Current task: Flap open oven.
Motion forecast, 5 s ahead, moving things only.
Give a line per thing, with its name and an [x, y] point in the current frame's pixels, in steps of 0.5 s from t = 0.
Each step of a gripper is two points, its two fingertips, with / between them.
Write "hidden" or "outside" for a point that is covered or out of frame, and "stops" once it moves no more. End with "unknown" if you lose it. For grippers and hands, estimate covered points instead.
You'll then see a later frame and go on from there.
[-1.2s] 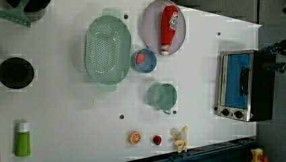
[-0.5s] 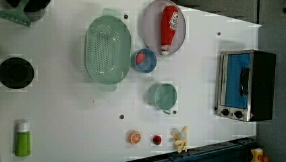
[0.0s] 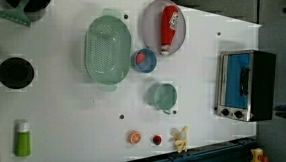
blue oven door with black handle: [238, 81] [238, 81] [238, 81] [238, 81] [238, 81] [238, 81] [235, 81] [225, 80] [217, 79] [213, 79] [213, 79]
black robot gripper: [274, 108]/[275, 114] [263, 94]/[261, 96] [259, 86]/[258, 87] [254, 85]/[253, 86] [248, 84]/[248, 86] [246, 83]/[245, 85] [239, 82]/[239, 83] [219, 81]/[220, 82] [207, 81]/[209, 82] [202, 80]/[204, 82] [213, 67]/[216, 70]

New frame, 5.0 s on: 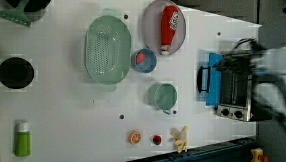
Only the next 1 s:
black robot gripper: [214, 66]/[217, 69] [276, 68]/[275, 73] outside

